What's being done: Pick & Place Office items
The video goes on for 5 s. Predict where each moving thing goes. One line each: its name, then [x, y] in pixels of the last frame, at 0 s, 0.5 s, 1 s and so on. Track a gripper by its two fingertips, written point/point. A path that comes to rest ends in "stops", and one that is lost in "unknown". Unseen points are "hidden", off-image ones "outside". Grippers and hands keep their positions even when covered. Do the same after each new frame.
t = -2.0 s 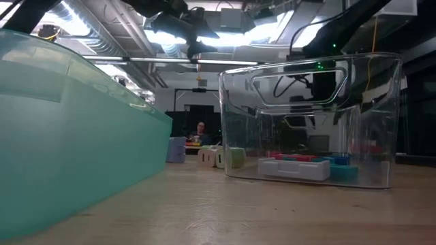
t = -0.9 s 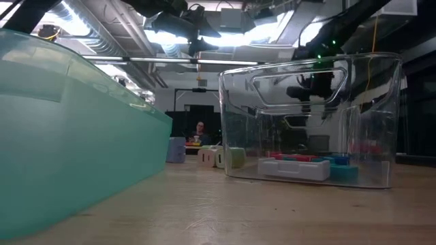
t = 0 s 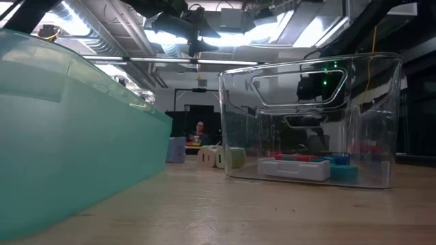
robot's right gripper: [325, 149]/[351, 147] [321, 157]/[344, 154] [329, 157]/[353, 152] [328, 158]/[350, 154] [327, 161]/[343, 158] [330, 161]/[338, 160] [322, 160]/[327, 159] [330, 134]/[330, 134] [325, 154]/[325, 154] [329, 151]/[329, 151] [325, 159]/[325, 159]

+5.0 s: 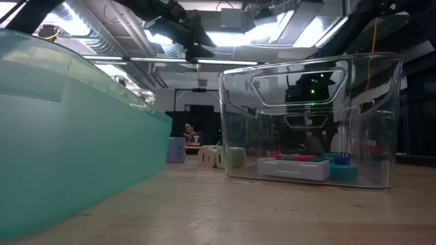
robot's left gripper: [215, 55]/[218, 46] [218, 52]/[220, 42] [220, 50]/[222, 40] [230, 62]/[228, 58] [260, 86]/[254, 88] [293, 109]/[284, 120] [286, 108]/[285, 118] [267, 106]/[280, 99] [277, 121]/[293, 110] [284, 149]/[301, 138] [272, 155]/[289, 146]
robot's right gripper: [325, 159]/[325, 159] [293, 158]/[293, 158] [267, 98]/[271, 99] [273, 4]/[279, 9] outside outside outside outside outside outside outside

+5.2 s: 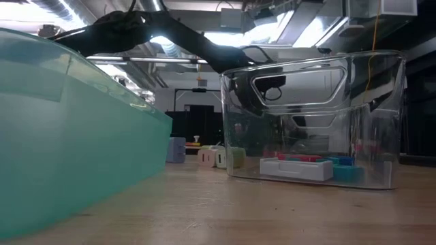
teal plastic case: [303, 159] [303, 159] [303, 159] [310, 159] stops
robot's left gripper: [274, 161]/[291, 151] [285, 174]/[295, 169] [307, 161]/[307, 161] [316, 146]/[316, 146] [322, 110]/[322, 110] [274, 17]/[274, 17] outside outside outside outside outside
robot's right gripper: outside outside outside outside outside outside [288, 36]/[294, 41] [323, 109]/[340, 113] [310, 130]/[336, 134] [303, 159]/[324, 162] [304, 163]/[321, 165]

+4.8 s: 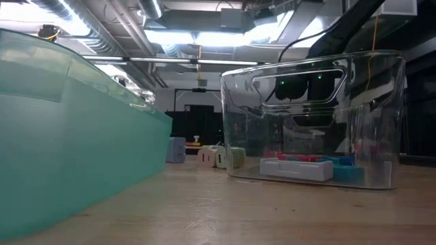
teal plastic case: [313, 159] [313, 159] [287, 100] [287, 51] [315, 85] [315, 113] [315, 140] [315, 157] stops
robot's right gripper: [304, 163]/[324, 165] [305, 163]/[317, 165] [252, 95]/[259, 102] [256, 7]/[258, 25] [321, 81]/[324, 97] [270, 25]/[278, 63] outside/[214, 7] [232, 87]/[243, 96] [255, 118]/[268, 123] [255, 136]/[269, 140] [269, 142]/[283, 145]

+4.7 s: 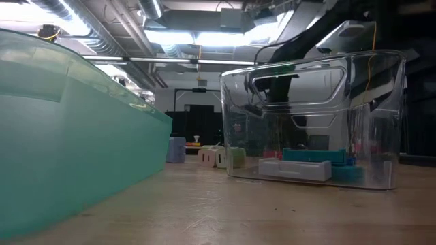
red plastic case: [277, 156] [277, 156] [277, 156] [277, 156] [275, 147] [268, 104] [262, 61] [264, 49] [281, 84] [288, 112] [279, 130]
robot's right gripper: [260, 139]/[274, 143] [268, 142]/[283, 145] [260, 156]/[274, 159] [262, 158]/[272, 160] [260, 154]/[269, 156] [238, 102]/[246, 108] [216, 26]/[223, 38] [296, 39]/[299, 51] [309, 90]/[309, 102] [281, 102]/[284, 112] [274, 97]/[290, 118]

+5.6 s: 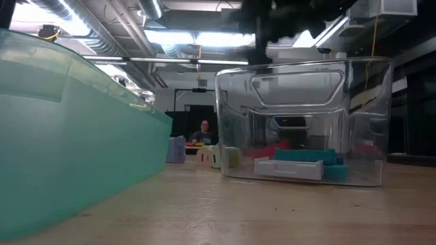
purple charger block: [175, 150] [175, 150] [175, 150] [175, 150] [175, 150] [175, 150] [175, 150] [173, 150] [176, 150] [172, 150] [149, 76]
robot's left gripper: outside outside outside outside [199, 58]/[198, 56] [192, 109]/[189, 109] [190, 114]/[185, 113] [173, 136]/[161, 138] [180, 140]/[166, 144] [166, 165]/[158, 166] [217, 55]/[215, 47]
robot's right gripper: [219, 23]/[222, 52] outside outside outside outside outside outside outside outside outside outside

